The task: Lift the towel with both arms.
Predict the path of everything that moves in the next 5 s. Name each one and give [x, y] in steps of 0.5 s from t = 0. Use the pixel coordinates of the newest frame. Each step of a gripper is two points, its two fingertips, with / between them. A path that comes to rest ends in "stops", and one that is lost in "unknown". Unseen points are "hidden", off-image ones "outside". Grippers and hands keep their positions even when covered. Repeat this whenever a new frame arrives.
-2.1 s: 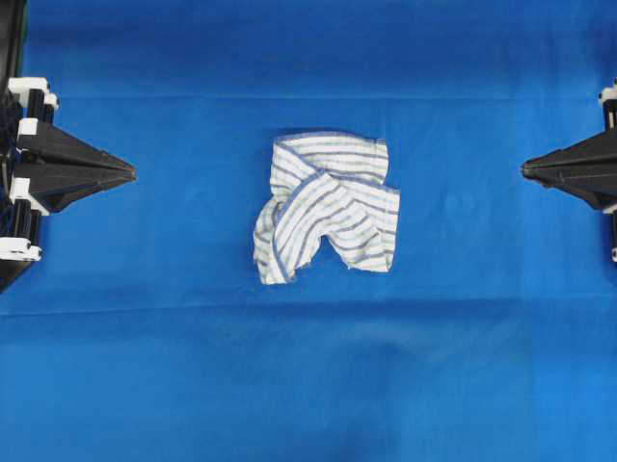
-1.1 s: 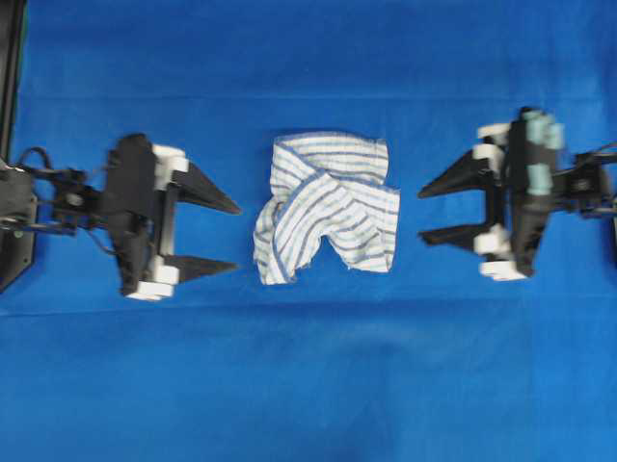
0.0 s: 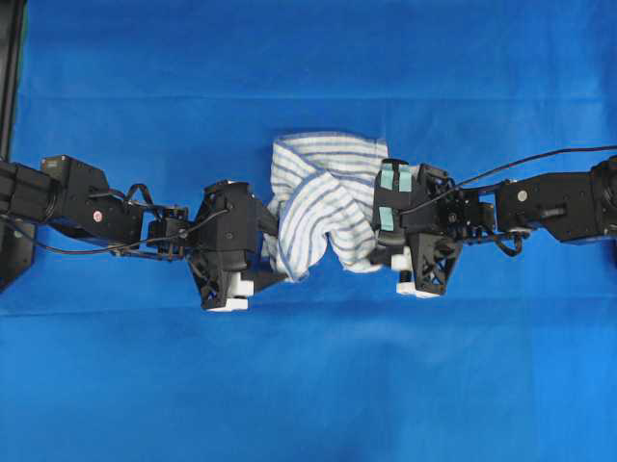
blue-striped white towel: [327, 202] [322, 200] [307, 203] [274, 161] [266, 109] [295, 112] [318, 148] [317, 185] [317, 205] [318, 205] [316, 200]
robot's left gripper: [286, 242]/[283, 288] [276, 258]/[275, 267] [253, 234]/[252, 244] [204, 152]/[203, 165] [179, 78]/[179, 94] [190, 36]/[190, 90] outside/[189, 107] [240, 92]/[241, 179] [258, 152]/[261, 221] [274, 184]/[276, 244] [275, 210]/[276, 234]
robot's right gripper: [367, 267]/[370, 221] [368, 255]/[369, 235] [370, 223]/[372, 200] [377, 160]/[379, 132] [392, 76]/[397, 38] [394, 70]/[399, 31] [393, 90]/outside [386, 156]/[399, 74] [384, 200]/[394, 136] [378, 230]/[387, 174] [378, 222]/[383, 189]

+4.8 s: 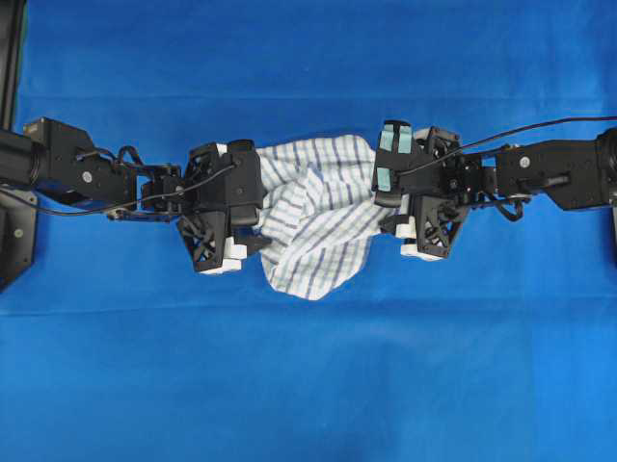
blue-striped white towel: [319, 205] [311, 191] [303, 178] [290, 132] [283, 102] [290, 126] [297, 151] [300, 164] stops
robot's left gripper: [275, 195]/[276, 248] [269, 219]/[269, 227] [260, 192]/[261, 202] [234, 137]/[234, 149] [199, 59]/[199, 75] [181, 22]/[181, 41] outside/[182, 98] [200, 32]/[197, 142] [242, 116]/[240, 202] [268, 179]/[263, 250] [281, 205]/[278, 265]
robot's right gripper: [377, 232]/[385, 179] [378, 214]/[381, 195] [369, 184]/[372, 163] [375, 116]/[381, 89] [401, 22]/outside [413, 0]/outside [400, 41]/outside [393, 72]/outside [373, 150]/[384, 72] [372, 202]/[382, 141] [362, 210]/[372, 158]

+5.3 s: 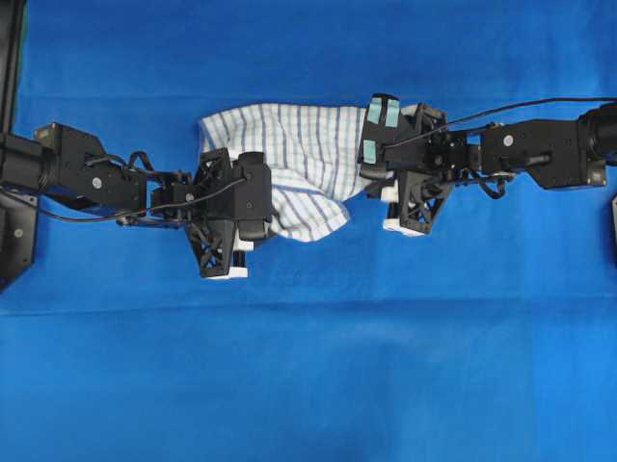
blue-striped white towel: [300, 166] [298, 163] [300, 141] [302, 104] [277, 46] [280, 50] [314, 190] stops
robot's left gripper: [283, 220]/[282, 240] [281, 223]/[281, 229] [265, 189]/[265, 196] [224, 96]/[224, 105] outside/[160, 6] outside/[164, 4] outside/[163, 71] [215, 37]/[218, 139] [262, 116]/[264, 197] [281, 158]/[283, 225] [286, 179]/[289, 238]
robot's right gripper: [362, 198]/[370, 161] [364, 183]/[368, 167] [367, 131]/[373, 111] [374, 46]/[382, 20] outside outside [386, 21]/outside [372, 95]/[391, 5] [371, 172]/[385, 104] [355, 215]/[366, 158] [352, 218]/[364, 167]

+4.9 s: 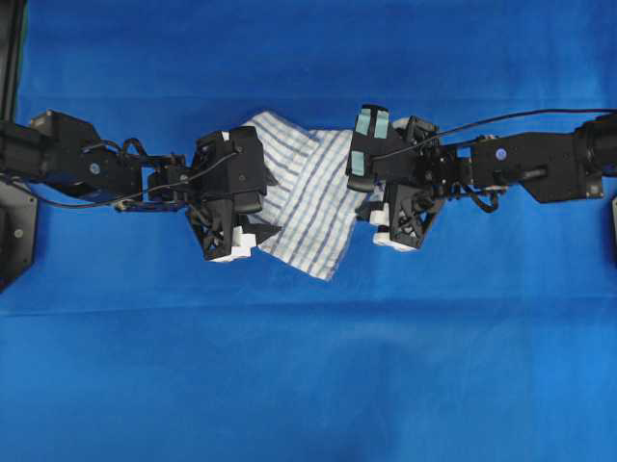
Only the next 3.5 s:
blue-striped white towel: [314, 189] [313, 182] [312, 184] [310, 176] [289, 119] [283, 87] [302, 105] [386, 171]
robot's left gripper: [285, 177]/[288, 237] [282, 205]/[283, 213] [280, 204]/[280, 210] [257, 169]/[257, 176] [216, 103]/[216, 112] [184, 47]/[184, 59] [188, 36]/[187, 63] outside/[158, 97]
robot's right gripper: [352, 219]/[363, 167] [356, 201]/[360, 182] [355, 197]/[359, 179] [355, 146]/[361, 124] [351, 75]/[357, 43] [366, 35]/outside [372, 45]/[379, 7] [367, 70]/outside

